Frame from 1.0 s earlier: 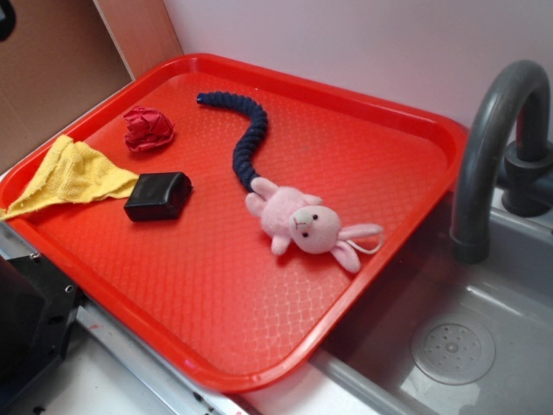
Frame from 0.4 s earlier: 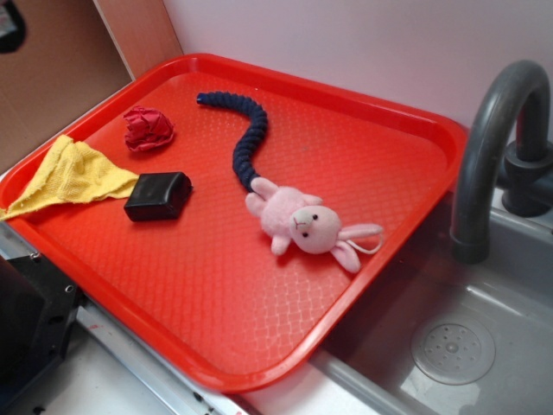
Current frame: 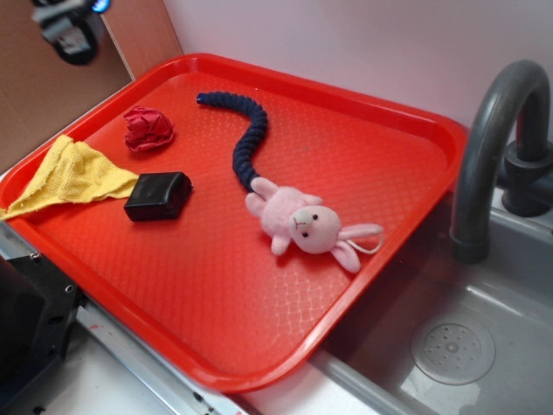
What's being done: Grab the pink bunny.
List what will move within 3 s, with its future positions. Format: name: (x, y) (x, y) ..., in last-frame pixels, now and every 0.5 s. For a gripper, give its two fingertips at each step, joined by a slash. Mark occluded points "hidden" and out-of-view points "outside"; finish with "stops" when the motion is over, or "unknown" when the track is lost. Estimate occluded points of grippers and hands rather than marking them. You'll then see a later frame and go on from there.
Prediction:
pink plush bunny: (307, 224) (307, 224) (307, 224) (305, 234) (308, 241) (249, 165) (145, 43)
robot's right gripper: (108, 18)/(101, 53) (238, 69)/(208, 122) (291, 133)/(258, 185) (320, 215)/(282, 267) (329, 249)/(298, 297) (288, 226)/(268, 262) (170, 41)/(175, 65)

